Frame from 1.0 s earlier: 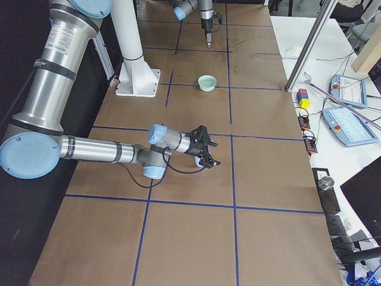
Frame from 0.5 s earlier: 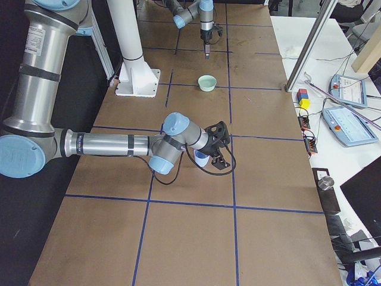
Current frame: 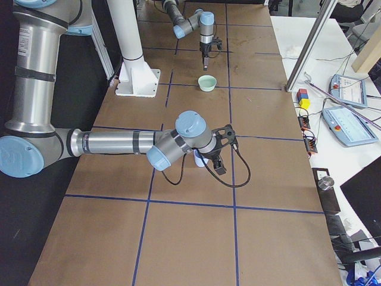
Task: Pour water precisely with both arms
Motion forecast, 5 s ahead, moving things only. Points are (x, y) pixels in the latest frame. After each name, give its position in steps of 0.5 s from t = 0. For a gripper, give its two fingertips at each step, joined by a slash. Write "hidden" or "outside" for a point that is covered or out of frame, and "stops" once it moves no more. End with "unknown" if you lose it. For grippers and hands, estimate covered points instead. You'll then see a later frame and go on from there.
pale green bowl: (207, 83) (207, 83) (207, 83) (207, 83) (211, 71) (213, 59) (212, 47) (211, 36) (209, 34) stops
robot's left gripper: (205, 66)/(206, 73) (205, 72)/(207, 78) (205, 76)/(206, 81) (206, 79)/(206, 80) (211, 69)/(211, 69) (214, 55)/(214, 55) (214, 44)/(214, 44) (214, 34)/(213, 34) (212, 32)/(212, 32) (211, 31)/(210, 31) (214, 24)/(212, 28)

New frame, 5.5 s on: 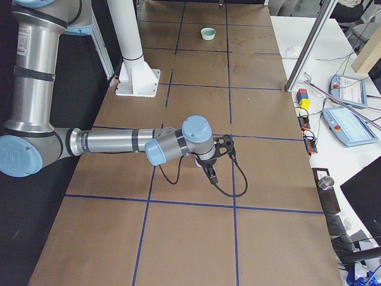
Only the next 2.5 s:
robot's left gripper: (222, 8)/(220, 12) (219, 0)/(218, 5) outside/(215, 4) outside/(212, 4) stops
robot's right gripper: (209, 161)/(215, 180) (199, 168)/(206, 187) (196, 173)/(203, 192) (193, 178)/(199, 198) stops

